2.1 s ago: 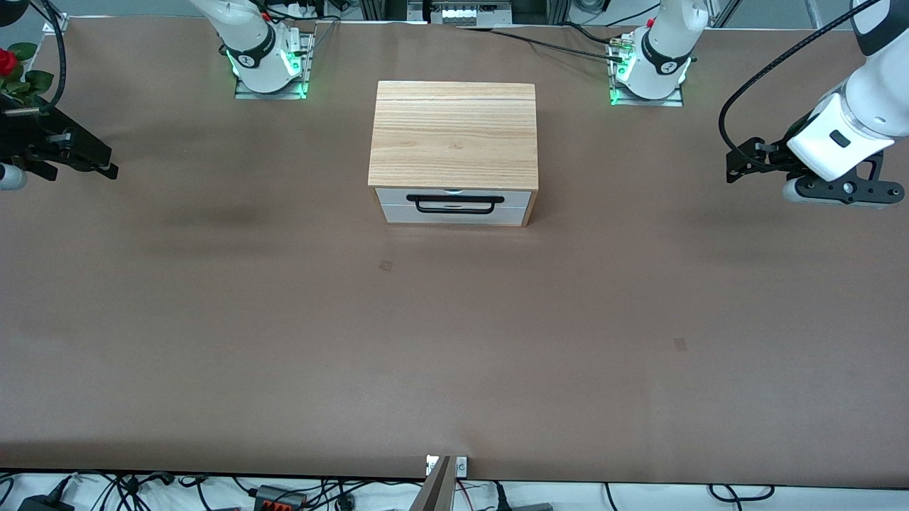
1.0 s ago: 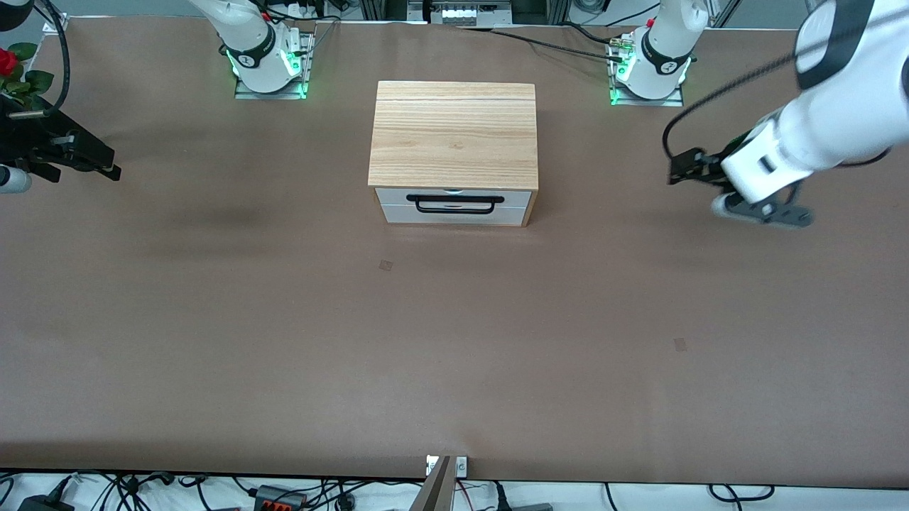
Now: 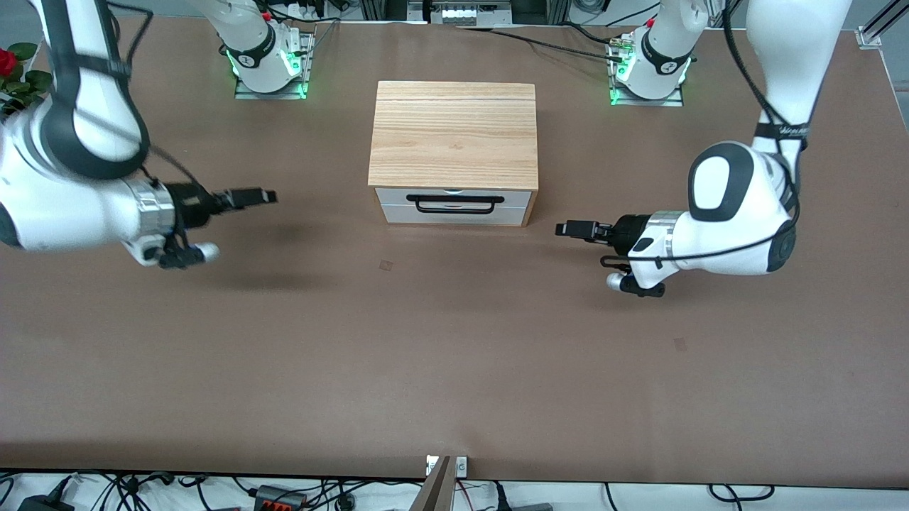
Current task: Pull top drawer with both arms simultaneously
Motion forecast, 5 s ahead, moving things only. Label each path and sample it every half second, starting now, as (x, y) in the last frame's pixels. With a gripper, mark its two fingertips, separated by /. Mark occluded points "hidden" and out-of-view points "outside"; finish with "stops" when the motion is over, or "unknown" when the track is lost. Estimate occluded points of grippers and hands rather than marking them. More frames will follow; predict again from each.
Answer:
white-fronted wooden drawer with black handle: (454, 159) (454, 159) (454, 159) (454, 159) (454, 159) (454, 159) (454, 159) (454, 160) (453, 170) (453, 189) (455, 204)
robot's left gripper: (555, 229)/(584, 237) (521, 234)/(539, 242) (507, 229)/(523, 239) (492, 212)/(504, 223) (483, 202)/(491, 214) (480, 202)/(485, 209) (479, 204)/(481, 207) (479, 205)/(481, 208) (480, 217)/(482, 221) (481, 237)/(483, 240) (484, 254)/(486, 257)
robot's right gripper: (245, 204)/(274, 197) (337, 223)/(351, 215) (399, 236)/(408, 225) (416, 229)/(420, 214) (422, 212)/(424, 200) (425, 208)/(426, 201) (425, 206)/(425, 203) (425, 208)/(425, 204) (425, 220)/(425, 216) (426, 241)/(426, 238) (427, 259)/(428, 255)

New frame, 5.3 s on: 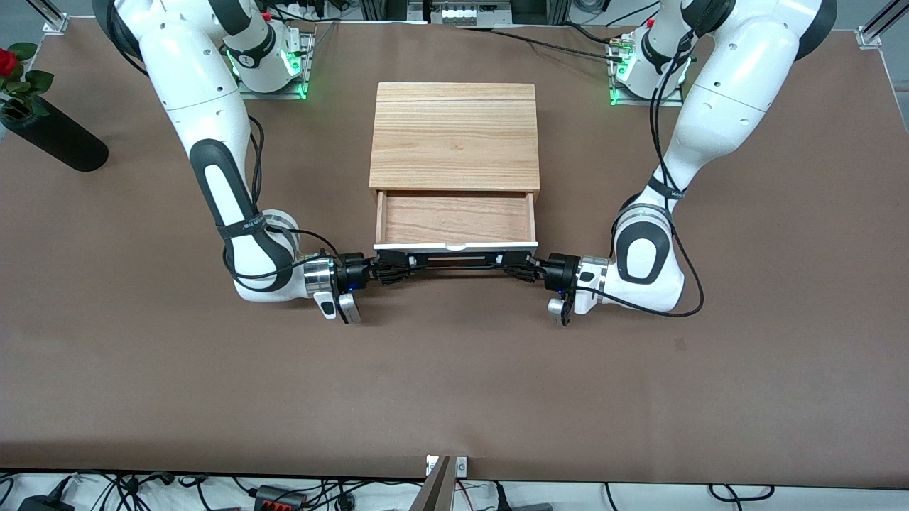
robot's left gripper: (484, 259)/(486, 262) (488, 265)/(491, 271) (495, 269)/(500, 280) (506, 278)/(512, 291) (525, 288)/(533, 304) (552, 291)/(562, 309) (579, 283)/(598, 311) (605, 261)/(631, 290) (643, 245)/(674, 275) (678, 236)/(717, 267) (740, 219)/(794, 236)
robot's right gripper: (427, 265)/(427, 261) (418, 278)/(420, 265) (405, 287)/(407, 272) (373, 285)/(381, 268) (290, 286)/(312, 265) (204, 262)/(241, 244) (115, 215)/(169, 205) (66, 187)/(124, 181) (47, 173)/(103, 171) (28, 164)/(87, 165) (37, 167)/(91, 169)

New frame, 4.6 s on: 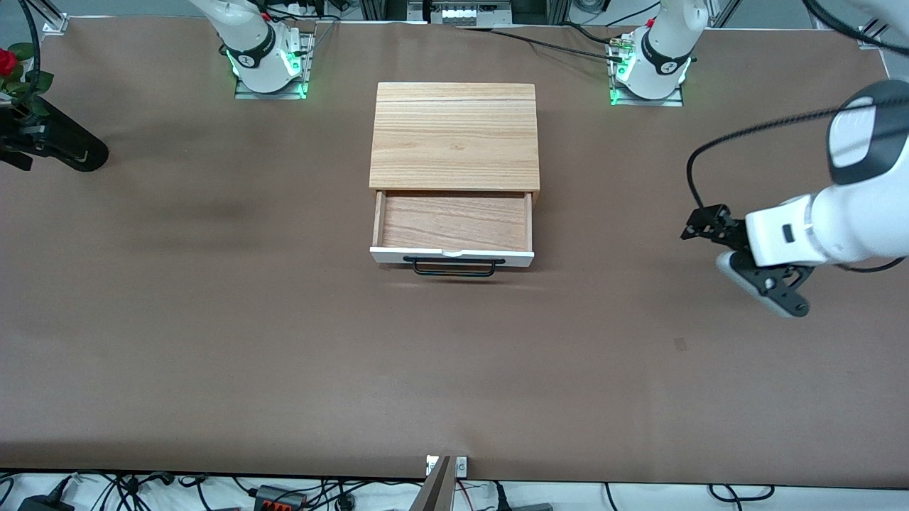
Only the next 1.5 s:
robot's left gripper: (685, 235)/(725, 265) (746, 216)/(803, 232) (747, 185)/(805, 198) (739, 173)/(795, 184)

